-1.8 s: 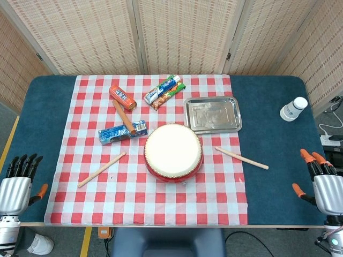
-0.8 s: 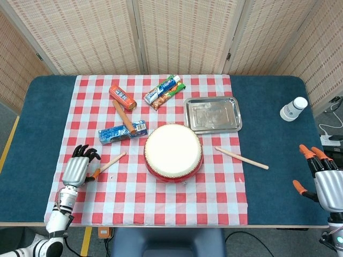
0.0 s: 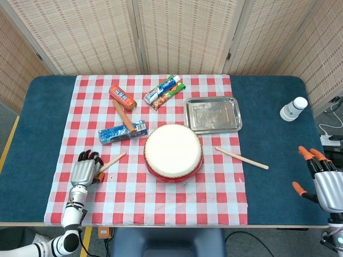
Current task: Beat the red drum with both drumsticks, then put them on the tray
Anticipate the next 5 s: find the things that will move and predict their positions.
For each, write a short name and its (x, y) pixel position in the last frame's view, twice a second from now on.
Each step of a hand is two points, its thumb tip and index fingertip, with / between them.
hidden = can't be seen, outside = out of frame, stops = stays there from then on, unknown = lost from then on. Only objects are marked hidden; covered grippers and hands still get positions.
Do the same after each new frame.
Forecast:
wooden drumstick: (102, 170) (105, 171) (103, 168) (97, 166) (92, 170) (92, 175) (97, 181) (103, 186) (110, 191) (108, 187) (107, 187)
left robot hand: (102, 175)/(102, 163) (105, 174)/(105, 166) (104, 171)/(102, 164) (99, 167)/(99, 162) (95, 162)/(102, 162) (98, 165)/(102, 168) (109, 178)/(108, 181) (118, 189)/(114, 189) (124, 197)/(116, 194) (123, 194)/(115, 191) (117, 185)/(112, 190)

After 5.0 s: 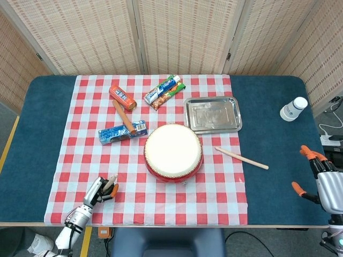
wooden drumstick: (107, 187) (100, 183) (102, 184) (101, 185) (99, 185) (97, 185) (96, 185) (98, 186) stops
wooden drumstick: (242, 158) (242, 158) (242, 158) (242, 158) (242, 158) (240, 156) (237, 153) (238, 152) (240, 156) (236, 158) (232, 160)
left robot hand: (117, 185)/(112, 190) (107, 183)/(105, 181) (101, 184)/(101, 180) (101, 185)/(100, 181) (100, 185)/(99, 182) (98, 185)/(97, 181) (98, 184)/(97, 181) (100, 185)/(99, 182) stops
right robot hand: (294, 183)/(302, 147) (277, 175)/(278, 152) (248, 161)/(248, 145) (236, 159)/(235, 146) (229, 158)/(229, 148) (229, 156)/(229, 148) (231, 152)/(230, 144) (240, 148)/(236, 137) (240, 153)/(235, 140) (226, 168)/(222, 155) (215, 177)/(218, 165)

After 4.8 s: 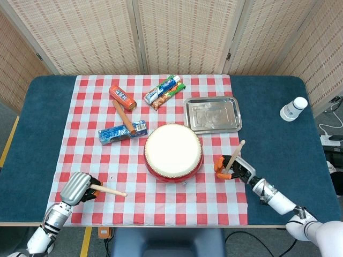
wooden drumstick: (98, 188) (98, 188) (98, 188) (99, 186) (107, 176) (123, 157) (135, 149) (134, 150) (135, 149) (137, 152) (136, 149)
wooden drumstick: (234, 158) (229, 160) (226, 158) (220, 160) (218, 153) (215, 140) (218, 143) (213, 145) (211, 145) (210, 140) (212, 137)
left robot hand: (101, 186)/(99, 183) (101, 186)/(99, 183) (101, 186)/(99, 183) (101, 185)/(100, 182) (106, 175)/(106, 171) (121, 156)/(122, 152) (133, 148)/(132, 144) (132, 149)/(131, 145) (133, 149)/(132, 144) (134, 151)/(134, 147) (134, 148)/(133, 144)
right robot hand: (218, 175)/(219, 162) (213, 179)/(219, 169) (210, 176)/(222, 172) (211, 168)/(221, 171) (215, 160)/(223, 162) (219, 145)/(225, 146) (222, 146)/(226, 149) (216, 148)/(221, 150) (215, 148)/(220, 150) (213, 143)/(219, 145) (216, 139)/(221, 142)

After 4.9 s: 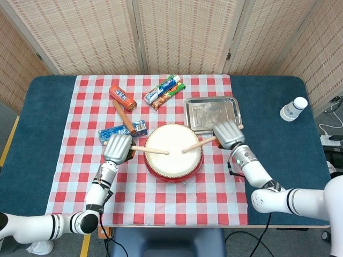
wooden drumstick: (136, 148) (136, 150) (137, 149) (138, 150) (139, 149) (137, 149) (127, 151) (123, 150) (120, 149) (121, 149) (125, 150)
wooden drumstick: (213, 139) (211, 132) (208, 136) (208, 135) (211, 132) (217, 127) (235, 117) (225, 115) (216, 115) (212, 117) (212, 117)
left robot hand: (135, 148)/(133, 143) (133, 150)/(133, 146) (135, 150)/(134, 145) (137, 150)/(136, 145) (137, 149)/(136, 144) (135, 149)/(134, 145) (126, 152)/(126, 147) (122, 151)/(122, 146) (119, 150)/(119, 145) (120, 150)/(119, 145) (123, 150)/(123, 145)
right robot hand: (216, 140)/(221, 143) (214, 134)/(219, 137) (211, 138)/(217, 141) (210, 137)/(216, 140) (214, 134)/(219, 137) (219, 129)/(224, 132) (237, 119)/(241, 119) (228, 119)/(230, 116) (221, 122)/(222, 108) (216, 129)/(214, 102) (211, 137)/(205, 107)

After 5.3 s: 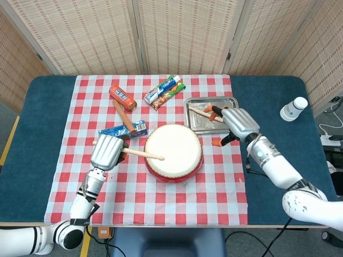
wooden drumstick: (129, 151) (143, 151) (151, 149) (154, 149) (156, 150) (156, 150) (157, 151) (157, 151) (158, 150) (161, 149) (174, 147)
left robot hand: (127, 150)/(127, 146) (140, 150)/(140, 145) (148, 149)/(147, 145) (150, 150)/(149, 145) (151, 150)/(150, 145) (152, 151)/(151, 146) (153, 151)/(151, 146) (152, 151)/(152, 140) (151, 149)/(154, 129) (150, 145)/(156, 119) (142, 143)/(146, 114)
right robot hand: (213, 143)/(206, 110) (190, 158)/(183, 130) (172, 161)/(169, 142) (165, 160)/(166, 146) (163, 157)/(165, 147) (162, 155)/(165, 148) (162, 156)/(166, 149) (163, 155)/(166, 149) (165, 155)/(169, 148) (170, 153)/(173, 147) (182, 152)/(185, 145)

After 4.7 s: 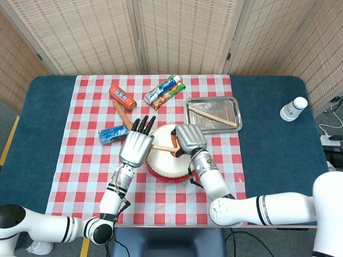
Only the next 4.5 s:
wooden drumstick: (164, 148) (181, 147) (210, 134) (224, 116) (219, 122) (215, 116) (225, 118) (229, 118) stops
left robot hand: (150, 143)/(154, 117) (138, 143)/(140, 112) (121, 139)/(117, 109) (113, 146)/(109, 115) (106, 146)/(101, 115) (100, 145)/(100, 118) (101, 145)/(101, 117) (95, 143)/(94, 115) (80, 146)/(76, 117) (61, 165)/(55, 136)
right robot hand: (172, 153)/(175, 147) (188, 152)/(191, 145) (219, 140)/(223, 133) (232, 123)/(235, 115) (226, 125)/(227, 118) (217, 124)/(219, 112) (220, 124)/(220, 99) (219, 125)/(216, 96) (244, 135)/(242, 103) (281, 169)/(285, 133)

